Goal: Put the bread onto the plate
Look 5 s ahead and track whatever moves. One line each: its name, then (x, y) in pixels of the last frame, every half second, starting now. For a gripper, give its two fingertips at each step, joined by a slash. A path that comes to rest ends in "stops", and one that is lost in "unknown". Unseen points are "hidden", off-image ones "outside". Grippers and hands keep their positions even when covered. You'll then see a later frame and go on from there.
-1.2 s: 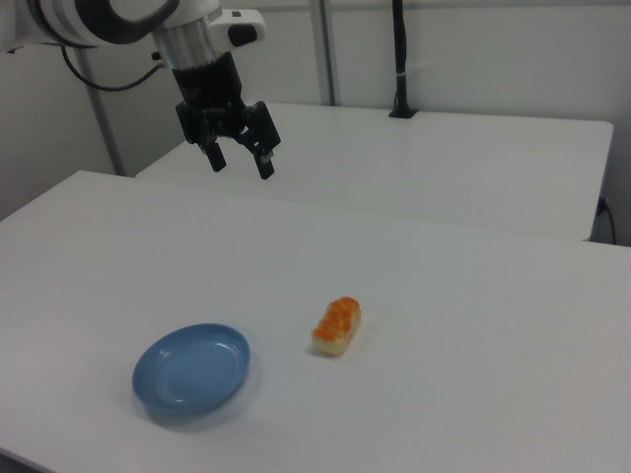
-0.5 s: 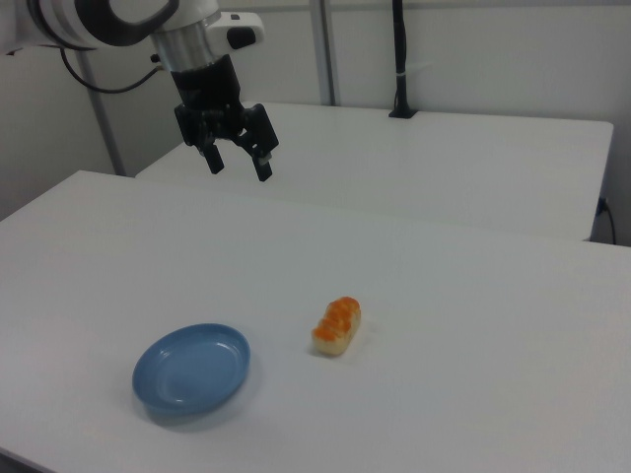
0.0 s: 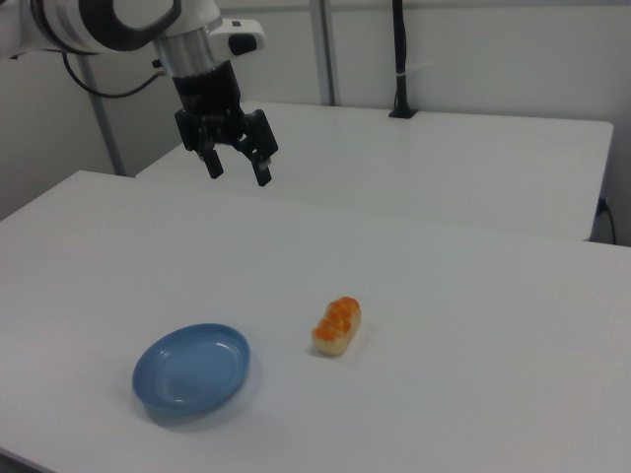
orange-topped bread loaf: (337, 326) (337, 326) (337, 326) (337, 326) (337, 326) (337, 326) (337, 326) (328, 325) (278, 321) (229, 317) (189, 316)
gripper: (265, 182)/(221, 176) (263, 186)/(219, 180) (262, 194)/(213, 191) (302, 191)/(253, 189) (336, 238)/(290, 232) (351, 285)/(308, 277) (355, 317)/(314, 308) (351, 337)/(325, 331) (333, 317)/(323, 315) (243, 290)/(232, 288) (196, 328)/(185, 326)

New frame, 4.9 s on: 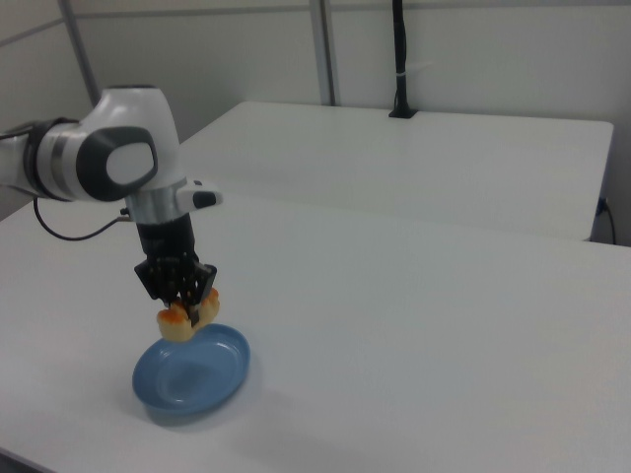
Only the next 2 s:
orange-topped bread loaf: (188, 313) (192, 329) (196, 344) (199, 360) (199, 360)
gripper: (195, 322)/(184, 321) (199, 351)/(191, 350) (209, 367)/(187, 360) (216, 346)/(179, 335) (244, 238)/(207, 227)

